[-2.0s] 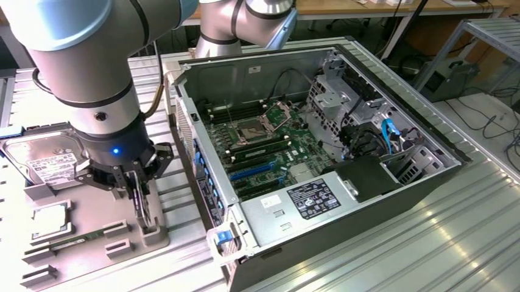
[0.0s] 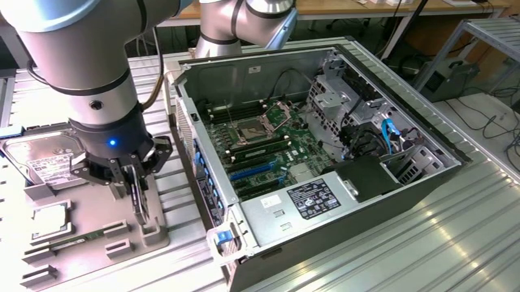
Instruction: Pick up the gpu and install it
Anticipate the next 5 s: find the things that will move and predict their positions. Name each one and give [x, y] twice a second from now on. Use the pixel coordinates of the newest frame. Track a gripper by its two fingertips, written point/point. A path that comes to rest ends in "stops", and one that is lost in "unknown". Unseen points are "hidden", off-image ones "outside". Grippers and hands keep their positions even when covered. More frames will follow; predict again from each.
black graphics card: [139, 195] [138, 193] [137, 191] [135, 188] [133, 185] [131, 179] [129, 172] [126, 166] [124, 159] [123, 156] [121, 153]
gripper: [144, 187]/[133, 190] [143, 186]/[132, 189] [143, 184]/[131, 187] [143, 183]/[131, 186] [141, 181]/[129, 184] [137, 169]/[124, 172] [133, 155]/[119, 158] [132, 153]/[118, 156] [132, 152]/[118, 155] [131, 150]/[117, 153] [130, 148]/[116, 151]

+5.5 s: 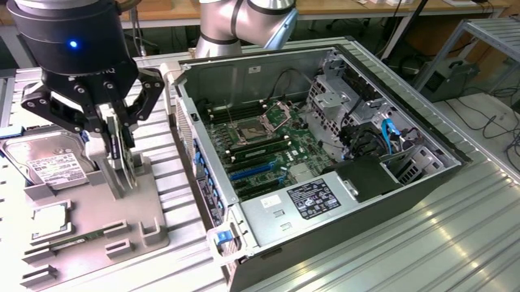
black graphics card: [120, 151] [119, 147] [118, 144] [116, 140] [114, 134] [113, 129] [111, 124] [109, 119] [107, 113] [106, 106] [104, 100]
gripper: [129, 145]/[115, 148] [128, 142]/[114, 145] [127, 139]/[112, 142] [126, 135]/[111, 138] [124, 130]/[109, 133] [122, 124]/[106, 127] [121, 119]/[104, 122] [119, 114]/[102, 117] [117, 108]/[100, 111] [115, 102]/[98, 105] [113, 97]/[95, 99]

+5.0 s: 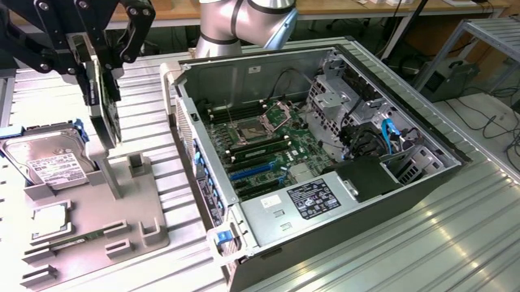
black graphics card: [104, 100] [102, 93] [100, 88] [99, 83] [96, 76] [94, 71] [95, 69] [101, 68] [109, 67] [117, 66] [123, 65]
gripper: [113, 97]/[95, 99] [112, 91]/[93, 94] [110, 86]/[91, 89] [108, 81]/[89, 83] [106, 74]/[86, 77] [104, 69]/[84, 71] [104, 69]/[84, 71] [110, 68]/[91, 71] [118, 67]/[98, 70] [126, 66]/[107, 69] [132, 66]/[114, 68]

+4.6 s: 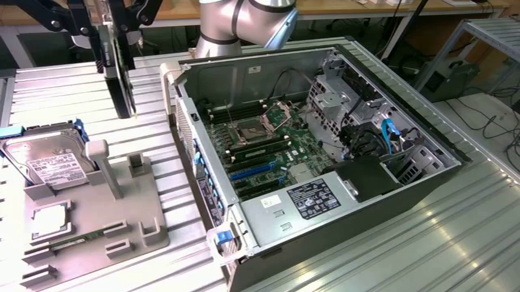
black graphics card: [119, 66] [124, 64] [132, 63] [140, 62] [148, 62] [155, 61] [161, 60] [165, 60] [170, 59] [175, 58] [179, 58]
gripper: [127, 66]/[108, 69] [133, 65]/[115, 68] [140, 65]/[122, 67] [148, 64]/[130, 66] [154, 63]/[137, 65] [161, 62]/[143, 64] [166, 62]/[149, 64] [170, 61]/[153, 63] [174, 61]/[157, 63] [178, 60]/[162, 62] [183, 60]/[166, 62]

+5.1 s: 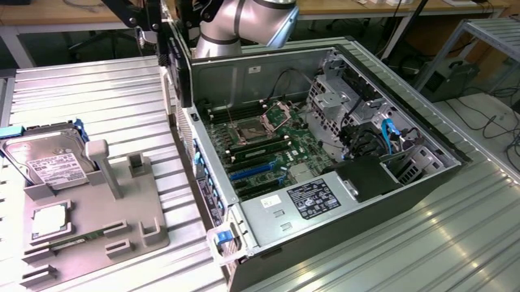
black graphics card: [180, 58] [186, 58] [191, 58] [195, 58] [198, 59] [202, 58] [207, 58] [211, 57] [215, 57] [220, 56] [225, 56]
gripper: [183, 60]/[167, 62] [189, 59]/[173, 61] [193, 59]/[178, 61] [198, 58]/[183, 61] [202, 58]/[186, 60] [205, 58]/[190, 60] [210, 58]/[194, 60] [213, 58]/[198, 60] [217, 57]/[202, 59] [221, 57]/[206, 59] [224, 57]/[210, 59]

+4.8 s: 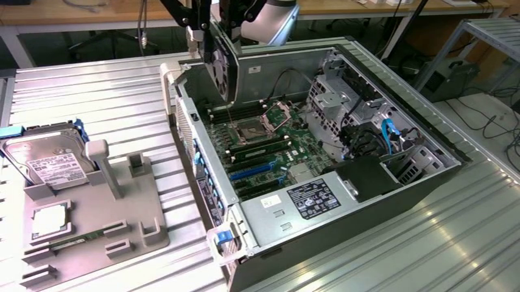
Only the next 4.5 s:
black graphics card: [223, 56] [228, 55] [232, 55] [237, 55] [243, 54] [249, 54] [255, 53] [261, 53] [267, 52] [271, 52]
gripper: [223, 57]/[208, 59] [227, 57]/[212, 59] [232, 57]/[218, 58] [237, 56]/[222, 58] [242, 56]/[228, 58] [247, 56]/[234, 57] [251, 55]/[238, 57] [256, 55]/[243, 57] [262, 55]/[249, 56] [267, 55]/[254, 56]

